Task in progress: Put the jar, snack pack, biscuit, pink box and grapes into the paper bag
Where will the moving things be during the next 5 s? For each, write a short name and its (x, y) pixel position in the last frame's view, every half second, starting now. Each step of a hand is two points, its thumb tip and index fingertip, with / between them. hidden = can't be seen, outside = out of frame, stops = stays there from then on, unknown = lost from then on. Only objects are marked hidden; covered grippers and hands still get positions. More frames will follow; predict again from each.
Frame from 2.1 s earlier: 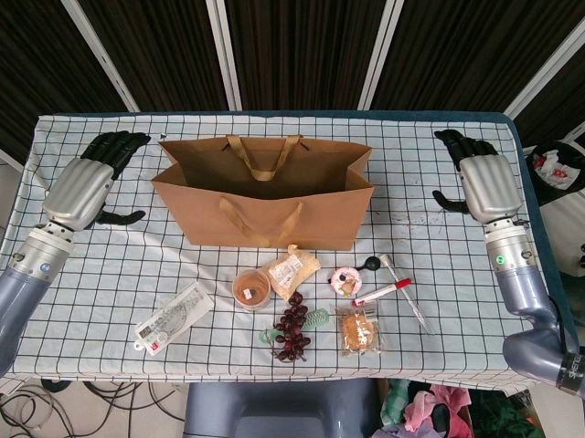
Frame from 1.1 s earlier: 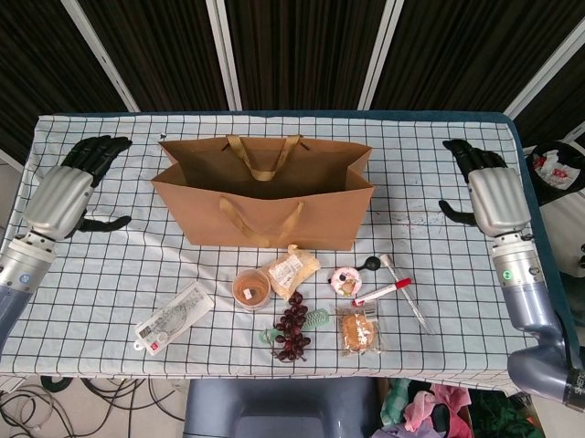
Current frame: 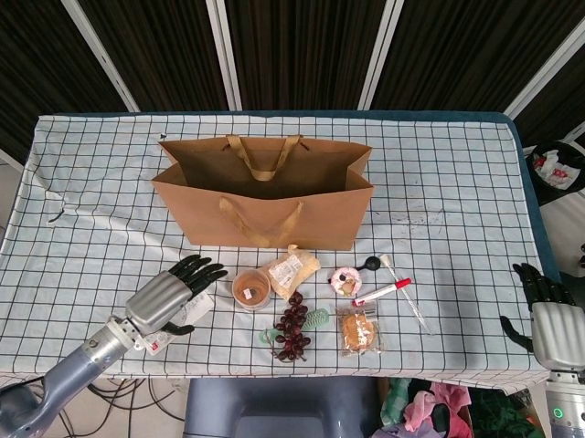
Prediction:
clear plastic jar: (251, 290) (251, 290) (251, 290) (250, 290) (246, 273) (240, 241) (233, 163) (240, 163) hidden hidden hidden
left robot hand: (193, 328)/(227, 272) (232, 315)/(265, 262) (243, 312)/(276, 266) (247, 309)/(272, 275) (241, 295)/(264, 255) (238, 266)/(258, 216) (238, 193)/(248, 133) (242, 190)/(255, 135) (239, 193)/(250, 124) (198, 227)/(200, 159) (163, 314)/(171, 259)
right robot hand: (502, 318)/(514, 266) (504, 317)/(517, 265) (505, 316)/(519, 265) (505, 315)/(521, 264) (512, 313)/(533, 262) (513, 311)/(535, 260) (514, 311)/(535, 261) (515, 310)/(537, 260) (517, 310)/(540, 260) stops

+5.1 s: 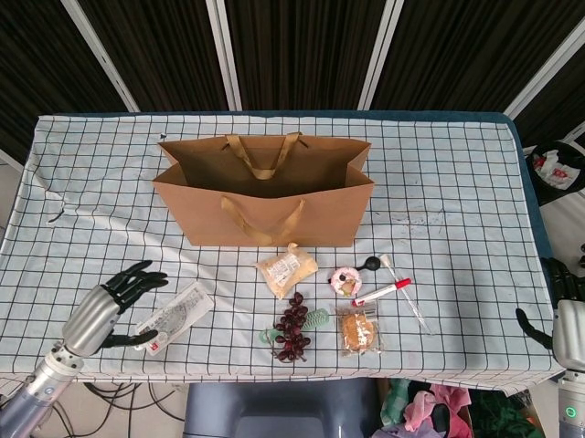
beige snack pack: (288, 270) (288, 270) (288, 270) (288, 270) (288, 272) (286, 273) (282, 272) (282, 269) (274, 227) (250, 172) (243, 168)
left robot hand: (156, 333)/(167, 282) (214, 319)/(235, 268) (256, 296)/(284, 246) (269, 293)/(303, 246) (273, 292)/(306, 250) (273, 289)/(303, 254) (267, 288)/(298, 254) (263, 289)/(301, 252) (254, 256)/(293, 209) (236, 206)/(264, 145) (233, 190)/(248, 132)
right robot hand: (517, 309)/(542, 259) (522, 309)/(547, 260) (525, 309)/(551, 260) (526, 309)/(552, 259) (526, 308)/(552, 259) (524, 308)/(551, 259) (526, 308)/(553, 259) (529, 308)/(556, 258) (528, 309)/(555, 259) stops

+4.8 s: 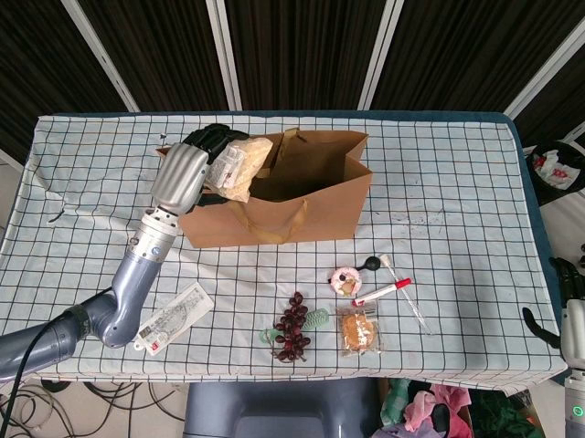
beige snack pack: (237, 167) (252, 170) hidden hidden hidden hidden hidden hidden hidden hidden hidden
wrapped round biscuit: (358, 331) (358, 331) (358, 331) (358, 331) (358, 331) (358, 331) (358, 331) (358, 331) (358, 331) (358, 330) (362, 318)
left robot hand: (229, 198)/(248, 136) (239, 177)/(248, 126) (230, 194)/(235, 121) (138, 260)/(137, 200) (89, 302)/(82, 239) (70, 315)/(57, 250) (69, 313)/(54, 248) stops
right robot hand: (525, 309)/(550, 259) (526, 308)/(553, 258) (526, 308)/(552, 258) (519, 311)/(541, 261) (453, 325)/(450, 272) (407, 347)/(387, 292) (377, 354)/(353, 301) (363, 354)/(339, 303) (360, 352)/(338, 305) (359, 348)/(339, 306) (360, 338)/(345, 296)

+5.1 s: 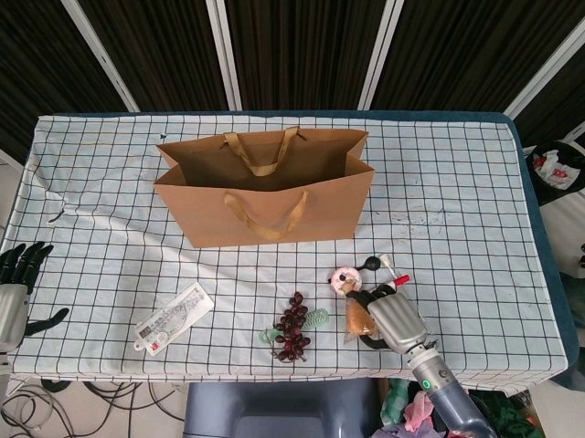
wrapped round biscuit: (363, 316) (431, 262) (454, 174) (369, 138) (302, 149) hidden hidden hidden hidden hidden hidden
left robot hand: (68, 310)/(52, 246) (68, 310)/(52, 246) (68, 310)/(51, 246) (70, 309)/(53, 246) (71, 310)/(56, 247) (71, 309)/(56, 246) (68, 307)/(51, 245) (67, 306)/(49, 244) (63, 303)/(43, 241) stops
right robot hand: (360, 336)/(346, 294) (422, 283)/(427, 232) (441, 201)/(459, 139) (361, 164)/(366, 99) (298, 172)/(291, 112) (290, 184)/(291, 104) (396, 175)/(423, 93) (461, 269)/(461, 199) (401, 308)/(388, 246) (358, 307)/(347, 254) (346, 300)/(338, 255)

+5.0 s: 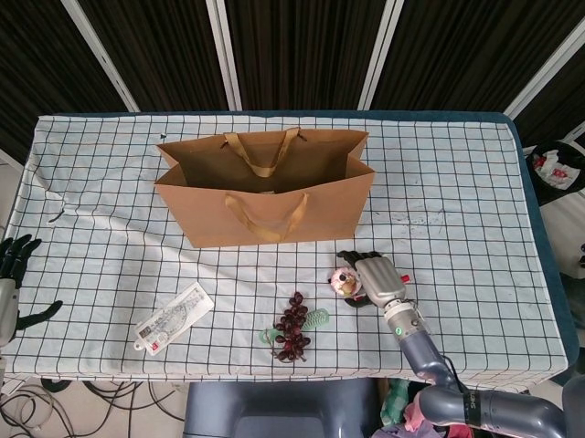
round pink box: (346, 281) (346, 280) (347, 266) (375, 228) (418, 176) (352, 144) (313, 158) hidden hidden hidden hidden
right robot hand: (346, 299)/(337, 255) (342, 296)/(335, 255) (340, 282)/(338, 245) (364, 245)/(370, 205) (401, 195)/(418, 151) (344, 171)/(346, 120) (308, 180)/(305, 120) (339, 175)/(352, 84) (443, 207)/(461, 135) (429, 286)/(414, 224) (361, 334)/(327, 285)

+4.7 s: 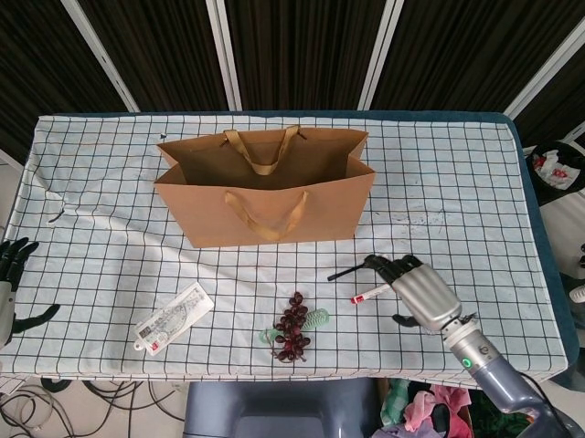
bunch of dark red grapes: (292, 329) (292, 329) (292, 329) (292, 329) (292, 329) (292, 327) (297, 323) (306, 316) (330, 290) (356, 262) (374, 219)
left robot hand: (58, 306)/(37, 244) (59, 307)/(39, 245) (61, 307)/(42, 245) (61, 306)/(42, 245) (61, 306)/(43, 245) (62, 307)/(45, 245) stops
right robot hand: (394, 317)/(366, 260) (339, 346)/(301, 302) (309, 348)/(268, 312) (298, 348)/(257, 317) (297, 346)/(265, 323) (296, 342)/(270, 330) (297, 339)/(274, 329) (303, 332)/(280, 321) (319, 306)/(296, 294) (338, 279)/(315, 267) (353, 235)/(328, 221)

